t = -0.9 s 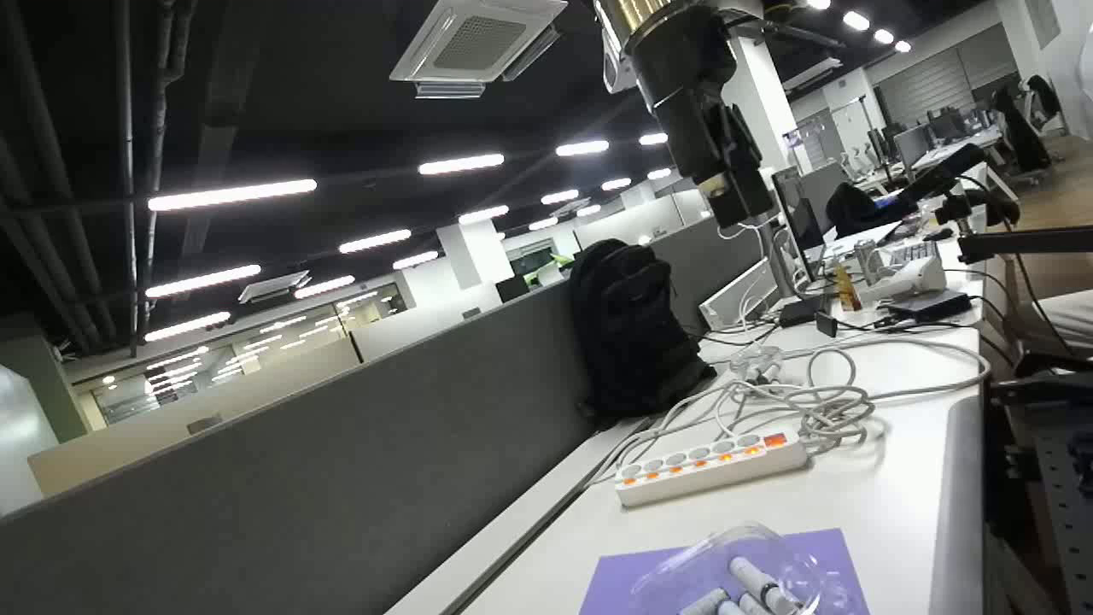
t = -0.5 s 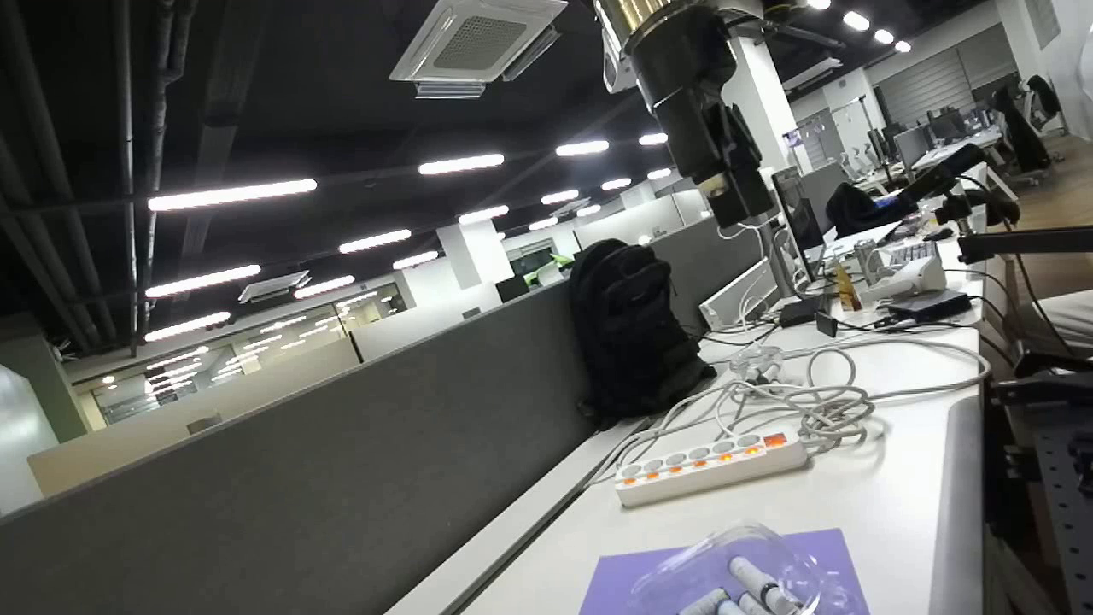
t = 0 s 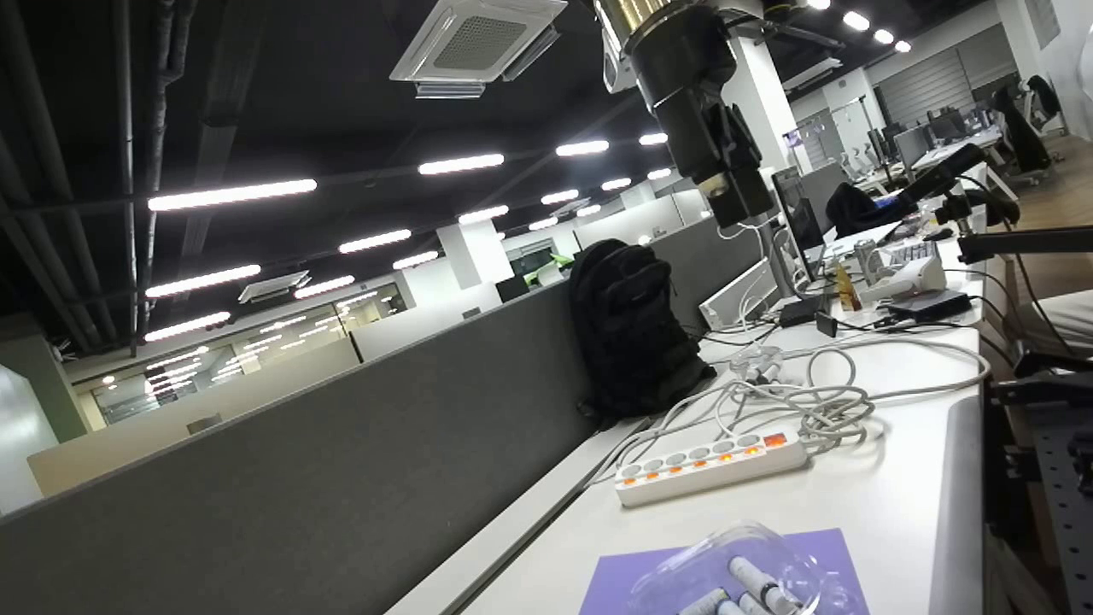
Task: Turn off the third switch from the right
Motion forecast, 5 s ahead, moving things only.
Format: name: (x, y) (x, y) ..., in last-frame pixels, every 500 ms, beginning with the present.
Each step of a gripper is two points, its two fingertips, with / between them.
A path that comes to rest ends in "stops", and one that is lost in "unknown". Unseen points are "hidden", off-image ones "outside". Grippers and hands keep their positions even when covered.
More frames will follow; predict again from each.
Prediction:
gripper: (757, 213)/(733, 223) (744, 222)/(717, 235) (730, 285)/(697, 309) (737, 327)/(702, 353) (741, 343)/(706, 369) (738, 346)/(703, 372) (728, 382)/(704, 398) (708, 424)/(704, 428) (713, 440)/(713, 441) (729, 441)/(728, 441) (737, 457)/(737, 457)

